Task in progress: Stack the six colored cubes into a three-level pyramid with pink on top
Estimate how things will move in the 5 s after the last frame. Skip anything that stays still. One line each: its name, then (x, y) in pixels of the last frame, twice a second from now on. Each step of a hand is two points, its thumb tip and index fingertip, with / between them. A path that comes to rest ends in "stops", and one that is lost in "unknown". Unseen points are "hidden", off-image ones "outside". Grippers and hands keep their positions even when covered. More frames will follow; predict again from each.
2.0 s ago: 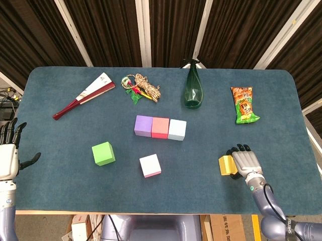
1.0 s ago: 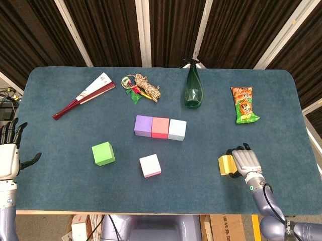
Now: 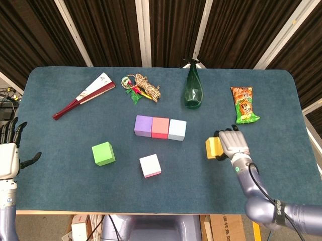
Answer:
yellow cube: (215, 148) (195, 132) (182, 123) (175, 122) (175, 120) (172, 121) (171, 122) stops
left robot hand: (40, 153)/(26, 123) (35, 150)/(18, 120) (27, 148)/(7, 117) (28, 148)/(8, 117) (29, 149)/(13, 112) stops
right robot hand: (217, 157)/(215, 136) (194, 142)/(193, 120) (181, 133)/(180, 111) (174, 132)/(173, 110) (173, 130)/(173, 108) (171, 131)/(171, 109) (169, 131)/(169, 110) stops

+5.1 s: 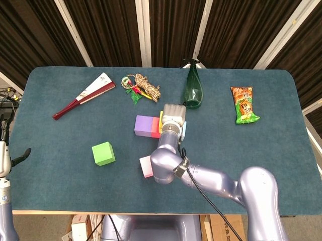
left robot hand: (30, 149)/(13, 112) (31, 149)/(14, 112) (31, 149)/(14, 112) (30, 149)/(14, 112) (30, 149)/(14, 113) (31, 149)/(13, 115) (31, 149)/(13, 118) (31, 149)/(13, 118) (32, 150)/(14, 118) (37, 152)/(20, 120) (42, 155)/(27, 122)
right robot hand: (167, 132)/(168, 110) (167, 132)/(168, 110) (167, 132)/(168, 110) (167, 132)/(167, 110) (167, 132)/(167, 110) (167, 133)/(168, 108) (166, 133)/(168, 107) (162, 133)/(165, 104) (162, 135)/(164, 104) (191, 139)/(193, 106) (237, 141)/(242, 105)

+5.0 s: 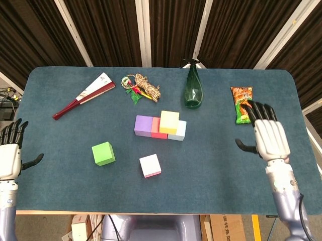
green cube: (104, 154) (104, 154) (104, 154) (104, 154) (104, 154) (104, 154) (103, 153) (103, 153) (103, 151) (104, 146) (112, 127)
left robot hand: (42, 155)/(27, 122) (41, 156)/(27, 122) (53, 160)/(46, 124) (73, 160)/(70, 125) (89, 164)/(88, 131) (98, 165)/(97, 135) (101, 163)/(100, 137) (101, 162)/(100, 138) (102, 160)/(102, 138) (102, 154)/(103, 134) (108, 135)/(113, 115)
right robot hand: (237, 141)/(242, 105) (244, 173)/(247, 143) (246, 177)/(250, 147) (245, 178)/(249, 148) (246, 177)/(250, 148) (247, 176)/(252, 147) (248, 176)/(254, 146) (249, 175)/(255, 146) (249, 175)/(256, 146) (251, 174)/(259, 146) (255, 172)/(264, 144)

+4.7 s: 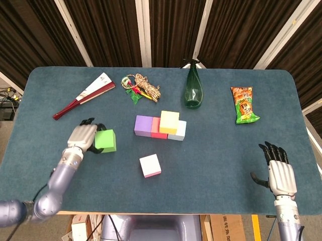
green cube: (105, 141) (116, 117) (121, 111) (128, 110) (134, 115) (137, 116) (141, 117) (145, 118) (148, 119) stops
left robot hand: (103, 149)/(106, 130) (111, 125)/(118, 105) (116, 118)/(124, 99) (124, 116)/(130, 97) (130, 122)/(137, 102) (133, 123)/(140, 102) (138, 123)/(145, 103) (142, 125)/(149, 104) (145, 126)/(153, 105) stops
right robot hand: (252, 173)/(260, 145) (257, 171)/(267, 143) (262, 170)/(273, 143) (260, 170)/(271, 142) (260, 170)/(271, 142) (261, 170)/(272, 142) (261, 169)/(273, 142) (262, 169)/(274, 142) stops

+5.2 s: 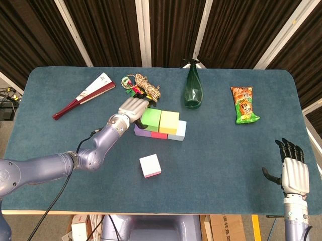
left robot hand: (147, 126)/(155, 106) (148, 127)/(156, 106) (148, 127)/(156, 106) (147, 129)/(156, 104) (146, 127)/(156, 96) (138, 114)/(145, 79) (116, 112)/(121, 74) (87, 125)/(90, 87) (79, 133)/(82, 98) (90, 139)/(94, 108) (102, 145)/(107, 116)

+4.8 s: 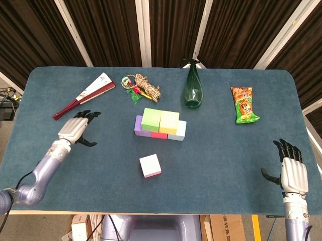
left robot hand: (96, 144)/(101, 113) (112, 148)/(117, 119) (119, 147)/(124, 121) (125, 147)/(131, 122) (129, 149)/(135, 124) (130, 149)/(135, 124) (131, 149)/(136, 124) (132, 149)/(136, 124) (133, 149)/(137, 124) (130, 147)/(135, 122) (114, 136)/(118, 108)

